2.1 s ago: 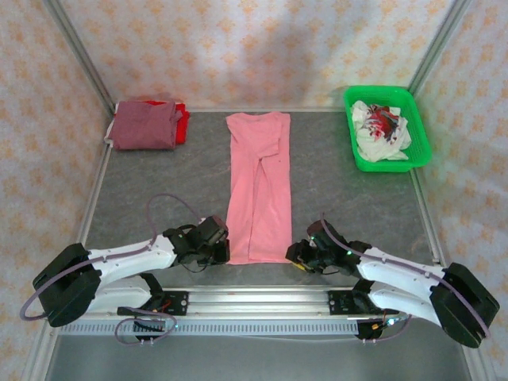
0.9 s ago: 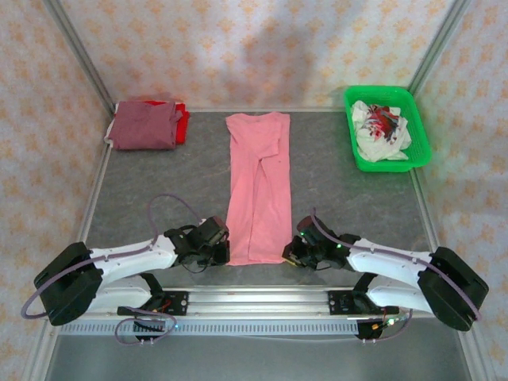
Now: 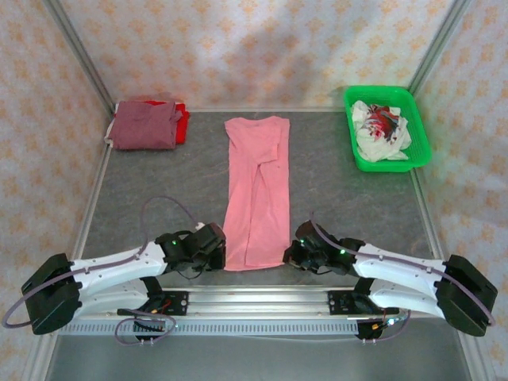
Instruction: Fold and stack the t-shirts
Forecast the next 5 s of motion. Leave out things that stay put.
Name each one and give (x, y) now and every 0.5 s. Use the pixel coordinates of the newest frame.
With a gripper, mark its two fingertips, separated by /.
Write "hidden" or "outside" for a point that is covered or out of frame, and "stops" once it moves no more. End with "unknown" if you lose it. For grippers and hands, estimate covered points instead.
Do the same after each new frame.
pink t-shirt: (257, 194) (257, 184) (257, 176) (257, 169) (257, 167) stops
robot's left gripper: (223, 261)/(223, 261) (222, 241)/(222, 241) (221, 214)/(221, 214) (220, 199)/(220, 199) (223, 179)/(223, 179) (226, 160)/(232, 160) (219, 172)/(229, 172) (236, 173)/(241, 173) (229, 146)/(234, 146) (241, 167)/(245, 167) (234, 198)/(237, 197)
robot's right gripper: (284, 259)/(284, 259) (286, 239)/(286, 239) (290, 211)/(290, 211) (292, 196)/(292, 196) (286, 177)/(286, 177) (285, 157)/(291, 160) (280, 169)/(284, 171) (272, 180)/(272, 180) (276, 179)/(276, 179) (277, 185)/(277, 185) (280, 198)/(280, 198)

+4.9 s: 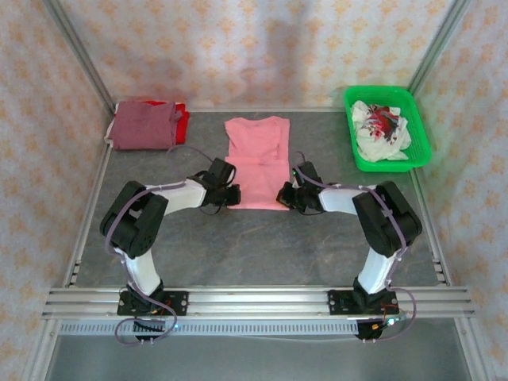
pink t-shirt: (258, 164) (258, 166) (257, 177) (257, 179) (257, 179) (257, 179) (257, 179) (257, 179) (257, 179) (257, 179) (255, 187)
robot's left gripper: (235, 198)/(237, 198) (230, 200)/(233, 200) (220, 217)/(224, 217) (215, 219)/(222, 217) (225, 222)/(233, 220) (227, 222)/(235, 221) (232, 220)/(233, 220) (231, 220)/(231, 220) (231, 220)/(231, 220) (230, 220)/(230, 220) (226, 229)/(226, 229)
robot's right gripper: (279, 199)/(279, 199) (283, 199)/(283, 199) (289, 213)/(290, 214) (292, 203)/(296, 205) (291, 204)/(294, 206) (290, 204)/(294, 206) (292, 208)/(296, 210) (290, 217)/(297, 221) (286, 221)/(292, 225) (282, 216)/(285, 218) (286, 231)/(286, 231)

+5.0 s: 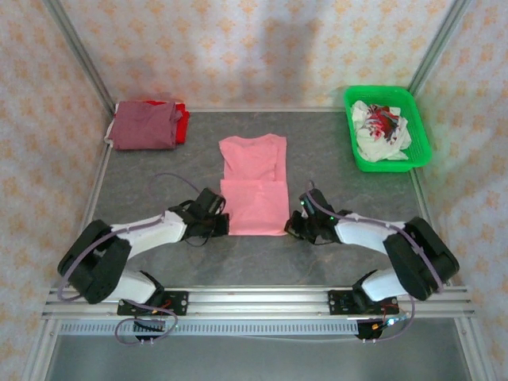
pink t-shirt: (255, 187) (252, 202) (252, 192) (252, 181) (251, 176) (251, 175) (251, 186) (251, 201) (252, 202) (253, 202) (257, 198)
robot's left gripper: (226, 227)/(226, 227) (220, 243)/(220, 243) (214, 189)/(214, 189) (218, 168)/(218, 168) (216, 145)/(228, 142) (219, 165)/(231, 164) (226, 183)/(234, 182) (213, 195)/(226, 191) (210, 199)/(226, 195) (223, 202)/(236, 199) (241, 199)/(242, 199)
robot's right gripper: (286, 229)/(286, 229) (289, 239)/(289, 239) (285, 182)/(285, 182) (287, 167)/(287, 167) (283, 140)/(292, 146) (269, 163)/(271, 164) (265, 183)/(265, 183) (267, 196)/(275, 199) (280, 189)/(290, 195) (276, 193)/(285, 198) (274, 192)/(283, 197)

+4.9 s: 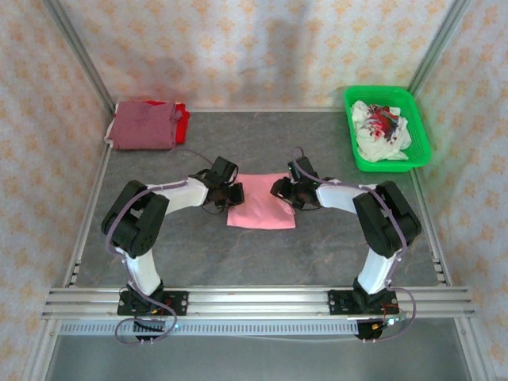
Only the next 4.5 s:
pink t-shirt: (260, 201) (243, 189) (226, 151) (194, 117) (170, 97) (158, 105) (153, 112) stops
robot's left gripper: (240, 199)/(241, 199) (222, 187)/(223, 187) (216, 134)/(216, 134) (184, 106)/(185, 107) (159, 83)/(160, 84) (136, 94)/(137, 94) (103, 100)/(124, 99) (119, 116)/(147, 108) (141, 192)/(170, 185) (148, 181)/(176, 177)
robot's right gripper: (274, 192)/(283, 197) (279, 177)/(290, 183) (264, 169)/(278, 172) (252, 167)/(268, 170) (251, 171)/(267, 175) (253, 175)/(270, 179) (254, 174)/(271, 177) (288, 157)/(313, 157) (347, 177)/(376, 186) (352, 181)/(379, 191)

